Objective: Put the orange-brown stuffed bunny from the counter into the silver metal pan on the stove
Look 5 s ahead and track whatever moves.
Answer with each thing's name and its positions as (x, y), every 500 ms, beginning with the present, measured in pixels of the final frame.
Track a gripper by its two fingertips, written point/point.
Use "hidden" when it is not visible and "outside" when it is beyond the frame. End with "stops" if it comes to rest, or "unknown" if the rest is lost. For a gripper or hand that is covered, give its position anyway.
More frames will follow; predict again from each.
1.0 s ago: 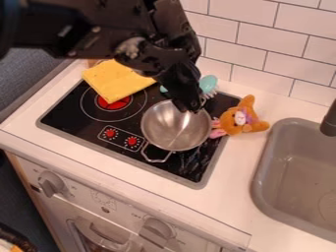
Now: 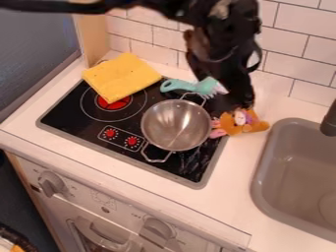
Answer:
orange-brown stuffed bunny: (240, 119) (240, 120) (241, 121) (241, 121) (241, 123) (241, 125) (246, 113) (239, 92) (185, 85) (167, 105) (173, 123)
robot gripper: (226, 100)/(247, 107) (228, 103)/(250, 114) (229, 106)/(253, 120) (230, 109)/(255, 127) (237, 113)/(253, 126) (243, 116)/(251, 125) (248, 102)/(255, 108) (239, 80)/(246, 87) (184, 72)/(191, 78) (166, 92)/(172, 98) (173, 111)/(179, 118)

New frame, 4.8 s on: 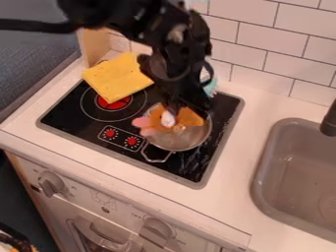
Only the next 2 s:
orange-brown stuffed bunny: (169, 120) (178, 126) (182, 126) (185, 125) (187, 125)
robot gripper: (169, 107)/(175, 114) (176, 112)/(185, 120) (174, 100)/(193, 114) (172, 89)/(201, 109) (171, 82)/(206, 106)

